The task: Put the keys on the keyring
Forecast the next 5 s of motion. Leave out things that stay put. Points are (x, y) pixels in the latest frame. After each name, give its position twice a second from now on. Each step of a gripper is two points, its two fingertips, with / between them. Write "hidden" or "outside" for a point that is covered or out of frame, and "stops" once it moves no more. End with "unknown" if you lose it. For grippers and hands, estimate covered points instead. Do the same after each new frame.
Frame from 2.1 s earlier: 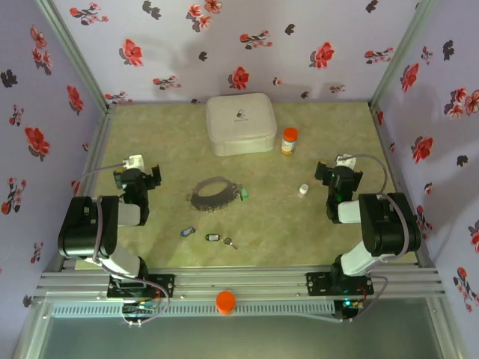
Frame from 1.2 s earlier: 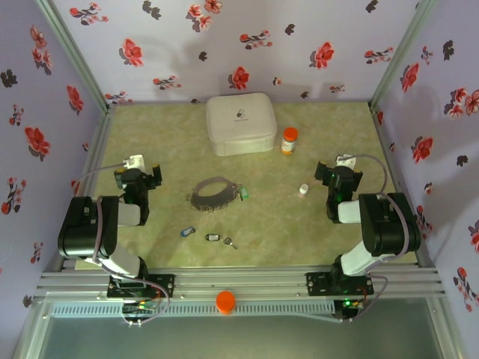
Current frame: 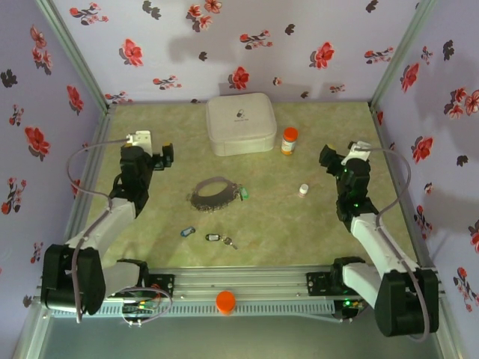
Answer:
metal keyring plate with green tag: (216, 194) (216, 194) (216, 194) (216, 194) (216, 194) (216, 194) (218, 193) (220, 187) (227, 185) (247, 197) (249, 200)
robot's left gripper: (138, 145)/(166, 144) (155, 175)/(182, 171) (145, 195)/(169, 182) (146, 200)/(168, 186) (146, 199)/(168, 185) (146, 198)/(167, 185) (145, 195)/(165, 183) (157, 169)/(174, 170) (202, 157)/(208, 165) (231, 168)/(233, 175) (241, 178)/(241, 184)
robot's right gripper: (331, 146)/(353, 153) (265, 171)/(280, 171) (211, 189)/(223, 186) (193, 187)/(201, 185) (191, 190)/(196, 189) (194, 192)/(197, 191) (195, 192)/(195, 192) (210, 164)/(210, 163) (236, 175)/(236, 175) (248, 183)/(248, 183) (250, 185)/(250, 185)

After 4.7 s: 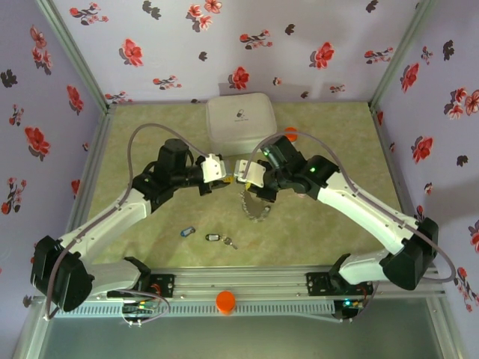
metal keyring plate with green tag: (254, 201) (246, 199) (242, 197) (247, 199) (246, 200) (244, 201) (246, 199) (245, 195) (243, 194) (243, 198) (245, 201)
robot's left gripper: (233, 170)/(234, 176) (243, 181)/(244, 187) (246, 182)/(246, 189) (247, 185)/(247, 189) (242, 187)/(243, 194) (243, 187)/(243, 192) (244, 191)/(244, 191) (244, 181)/(244, 181) (243, 181)/(243, 181) (239, 180)/(240, 187) (240, 187)/(240, 192)
robot's right gripper: (249, 185)/(249, 185) (252, 187)/(252, 187) (250, 188)/(250, 187) (248, 189)/(248, 189) (246, 190)/(246, 190) (245, 190)/(245, 190) (256, 186)/(258, 177) (249, 185)/(251, 178) (246, 181)/(246, 181) (246, 189)/(246, 188) (243, 190)/(243, 190)

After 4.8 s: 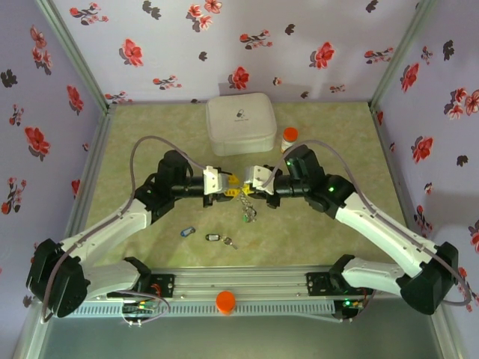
robot's right gripper: (244, 189)/(244, 189) (242, 193)/(242, 187) (247, 188)/(248, 182) (241, 184)/(241, 183) (242, 187)/(242, 186) (241, 190)/(241, 190) (251, 188)/(252, 182) (245, 190)/(246, 183) (243, 186)/(243, 185) (244, 188)/(244, 188) (244, 194)/(244, 193)

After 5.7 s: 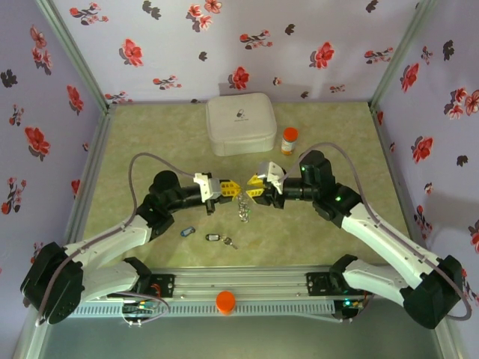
metal keyring plate with green tag: (242, 202) (244, 201) (238, 195) (227, 185) (215, 176) (202, 171) (192, 166) (194, 168) (195, 168) (201, 171) (215, 186)
key with black tag: (221, 240) (221, 240) (221, 240) (221, 240) (221, 240) (221, 240) (221, 240) (221, 240) (220, 241) (232, 230) (247, 211)
robot's left gripper: (241, 189)/(241, 189) (242, 189)/(242, 189) (242, 187)/(242, 191) (239, 189)/(239, 189) (201, 156)/(201, 156) (183, 152)/(183, 152) (183, 152)/(183, 152) (183, 152)/(183, 152) (183, 152)/(183, 152) (188, 154)/(188, 154) (212, 171)/(212, 171)
robot's right gripper: (248, 192)/(249, 184) (246, 190)/(246, 187) (244, 191)/(244, 190) (246, 192)/(248, 183) (241, 215)/(247, 208) (215, 236)/(224, 228) (219, 237)/(226, 232) (219, 235)/(225, 232) (221, 234)/(222, 233) (228, 221)/(228, 221) (254, 192)/(254, 192)

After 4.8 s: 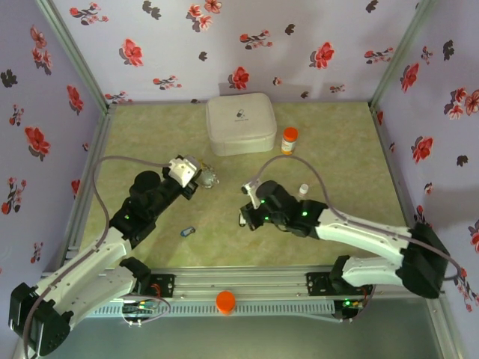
metal keyring plate with green tag: (207, 174) (224, 199) (230, 205) (233, 207) stops
key with black tag: (243, 218) (250, 202) (245, 201) (240, 203) stops
robot's left gripper: (201, 162)/(201, 162) (223, 185)/(223, 185) (231, 194)/(231, 194) (233, 194)/(233, 194) (233, 195)/(233, 195) (232, 196)/(232, 196) (233, 195)/(233, 195) (235, 194)/(235, 194) (236, 197)/(236, 197) (236, 196)/(237, 199) (232, 190)/(233, 196)
robot's right gripper: (243, 209)/(243, 208) (253, 193)/(253, 193) (244, 191)/(244, 191) (239, 195)/(239, 194) (238, 193)/(238, 193) (238, 192)/(238, 192) (240, 191)/(244, 182) (243, 196)/(245, 188) (239, 199)/(240, 193) (238, 198)/(238, 198) (236, 194)/(236, 194)

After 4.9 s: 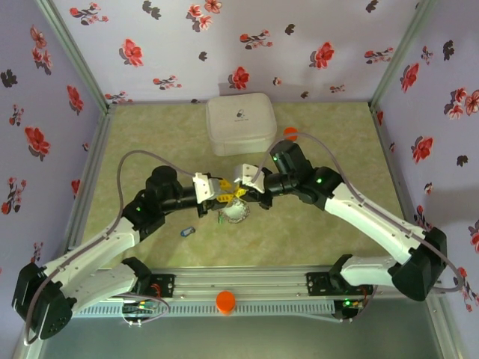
robot's left gripper: (232, 188)/(234, 195) (231, 196)/(231, 198) (231, 197)/(231, 197) (231, 198)/(231, 198) (230, 194)/(230, 194) (230, 193)/(230, 193) (224, 188)/(227, 198) (229, 194)/(230, 201) stops

